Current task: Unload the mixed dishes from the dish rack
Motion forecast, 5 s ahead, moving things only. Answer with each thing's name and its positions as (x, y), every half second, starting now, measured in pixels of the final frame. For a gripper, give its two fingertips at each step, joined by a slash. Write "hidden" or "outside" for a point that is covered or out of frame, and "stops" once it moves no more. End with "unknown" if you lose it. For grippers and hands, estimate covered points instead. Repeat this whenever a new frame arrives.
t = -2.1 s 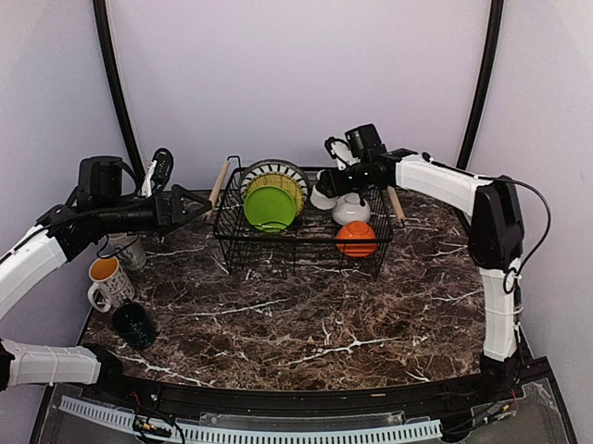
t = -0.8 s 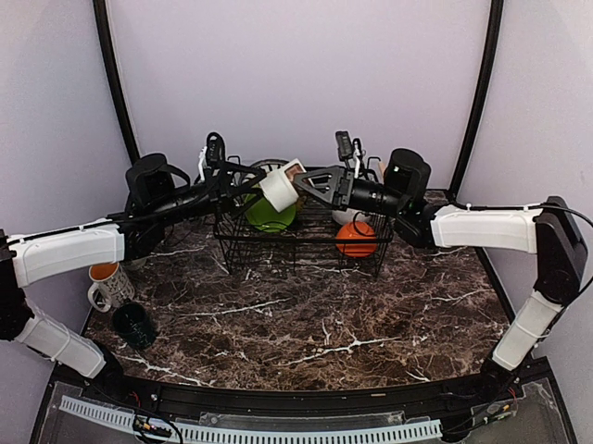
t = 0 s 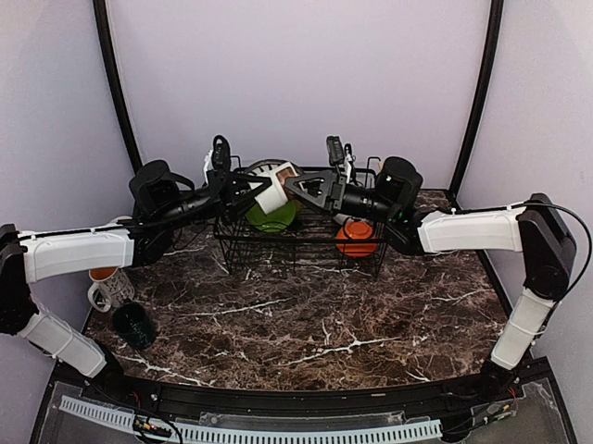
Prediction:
white cup with brown base: (277, 188) (264, 202) (202, 247) (177, 302) (170, 326) stops
orange bowl with white interior: (356, 240) (356, 240) (356, 240) (356, 240) (356, 240) (356, 240) (356, 240) (349, 240) (329, 239) (311, 238) (309, 238)
robot's left gripper: (271, 186)/(270, 182) (263, 195)/(263, 194) (201, 240)/(203, 240) (184, 301)/(186, 301) (180, 330)/(183, 330) (173, 329)/(190, 330) (180, 295)/(203, 297) (199, 271)/(220, 273) (204, 263)/(224, 265) stops
robot's right gripper: (286, 184)/(287, 191) (287, 190)/(295, 199) (297, 192)/(315, 195) (304, 198)/(329, 197) (306, 195)/(335, 193) (307, 197)/(340, 190) (335, 221)/(367, 214) (337, 230)/(368, 222) (315, 228)/(340, 226) (302, 220)/(328, 228) (307, 215)/(334, 231)

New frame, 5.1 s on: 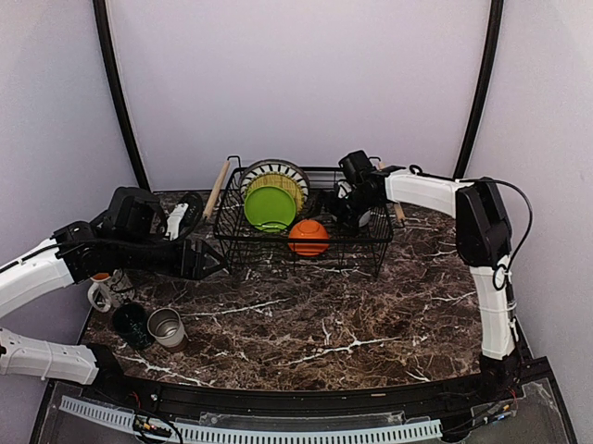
orange bowl with white interior: (309, 238) (308, 238) (304, 236) (303, 227) (309, 201) (309, 178) (283, 187) (276, 173) (270, 179) (249, 197) (222, 246)
robot's left gripper: (206, 261)/(226, 264) (206, 261)/(226, 263) (207, 261)/(227, 263) (207, 258)/(227, 260) (205, 250)/(226, 252) (215, 243)/(236, 241) (246, 193)/(253, 177) (261, 178)/(256, 163) (261, 170)/(257, 165) (249, 179)/(248, 177) (237, 244)/(239, 244)
robot's right gripper: (307, 217)/(334, 233) (305, 224)/(331, 242) (304, 223)/(323, 239) (305, 219)/(321, 231) (307, 198)/(324, 203) (312, 167)/(330, 166) (299, 174)/(306, 184) (295, 159)/(297, 173) (290, 165)/(289, 181) (306, 172)/(308, 192) (318, 171)/(334, 184)

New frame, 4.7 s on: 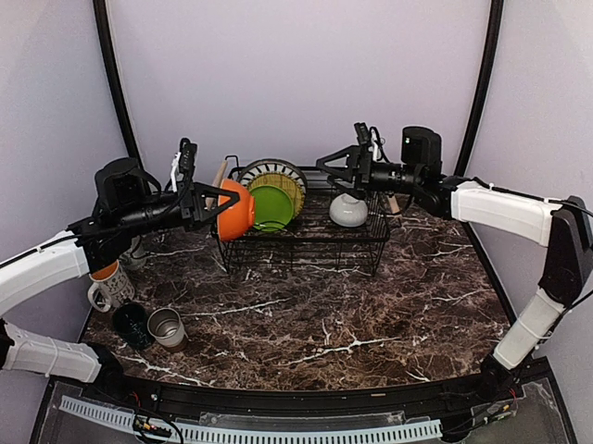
orange bowl with white interior: (234, 210) (211, 280) (211, 316) (219, 329) (223, 332) stops
white ribbed bowl: (348, 210) (348, 210) (348, 210) (348, 210) (348, 210) (345, 212) (320, 214) (322, 212) (322, 212) (311, 221) (305, 231)
robot's left gripper: (238, 199)/(238, 198) (226, 285)/(228, 286) (237, 322)/(240, 323) (236, 331)/(246, 335) (236, 321)/(254, 329) (233, 280)/(257, 292) (225, 242)/(252, 256) stops
robot's right gripper: (317, 165)/(328, 181) (317, 173)/(335, 185) (317, 183)/(338, 192) (315, 189)/(345, 187) (325, 205)/(353, 192) (319, 211)/(342, 202) (289, 230)/(309, 230) (300, 193)/(327, 191) (310, 198)/(336, 193) (307, 206)/(326, 204) (294, 217)/(313, 219)

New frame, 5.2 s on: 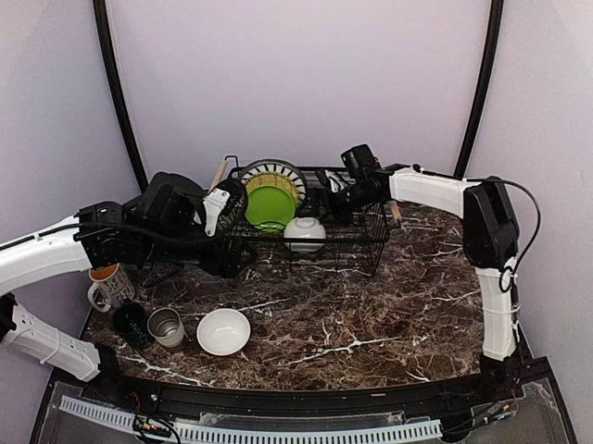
white ribbed bowl: (305, 234) (305, 234) (304, 233) (303, 230) (301, 228) (301, 228) (300, 223) (296, 209) (290, 191) (287, 172) (279, 170)
robot's left gripper: (229, 243)/(256, 256) (227, 245)/(254, 258) (226, 244)/(253, 256) (226, 244)/(253, 256) (226, 244)/(253, 256) (225, 242)/(253, 254) (226, 237)/(253, 245) (230, 227)/(254, 229) (229, 216)/(250, 211) (253, 194)/(262, 178) (271, 175)/(265, 162)
robot's right gripper: (298, 214)/(321, 222) (305, 216)/(331, 232) (304, 220)/(329, 240) (300, 220)/(322, 242) (304, 218)/(321, 238) (306, 219)/(321, 235) (306, 215)/(320, 229) (304, 200)/(317, 213) (300, 184)/(311, 198) (303, 167)/(308, 184) (298, 163)/(298, 184)

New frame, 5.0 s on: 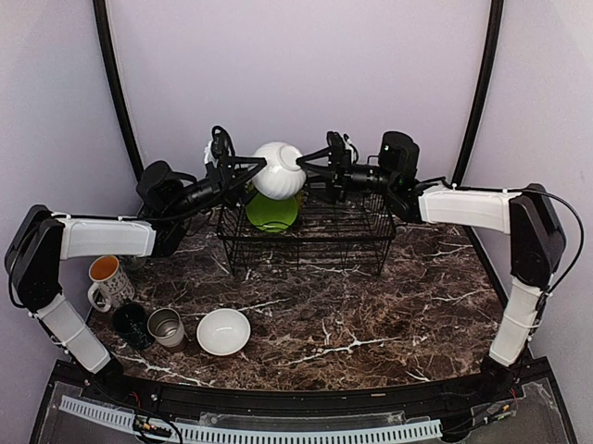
white ribbed bowl: (279, 170) (274, 167) (270, 177) (263, 199) (267, 276) (276, 321) (282, 333) stops
robot's left gripper: (271, 175)/(265, 162) (265, 165)/(261, 161) (266, 166)/(265, 165) (266, 183)/(266, 181) (286, 281)/(288, 281) (296, 333)/(298, 335) (291, 329)/(306, 342) (257, 249)/(278, 257) (223, 212)/(247, 215) (214, 186)/(239, 189) (213, 181)/(237, 185)
robot's right gripper: (298, 163)/(298, 184) (296, 160)/(293, 183) (298, 163)/(295, 190) (315, 170)/(325, 192) (336, 169)/(358, 182) (338, 173)/(361, 184) (309, 184)/(333, 184) (289, 184)/(305, 180) (284, 196)/(297, 192) (284, 202)/(289, 200) (283, 188)/(284, 188)

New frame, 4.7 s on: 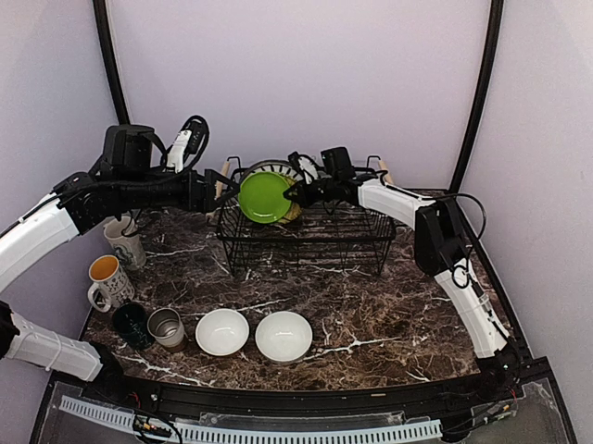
green plate: (265, 197) (297, 224) (330, 251) (353, 293) (352, 332) (352, 342) stops
robot's left gripper: (214, 184)/(239, 188) (208, 176)/(233, 179) (200, 159)/(227, 162) (211, 168)/(239, 171) (215, 182)/(242, 183) (216, 184)/(243, 184) (213, 172)/(242, 175) (200, 159)/(232, 167) (190, 169)/(222, 179) (183, 166)/(214, 174) (182, 168)/(212, 174)
robot's right gripper: (285, 196)/(286, 195) (293, 151)/(294, 150) (347, 201)/(348, 201) (382, 290)/(383, 290) (378, 331)/(379, 331) (374, 334)/(389, 335) (345, 215)/(366, 211) (292, 173)/(307, 167) (295, 189)/(305, 184) (289, 194)/(300, 187) (286, 187)/(287, 186)

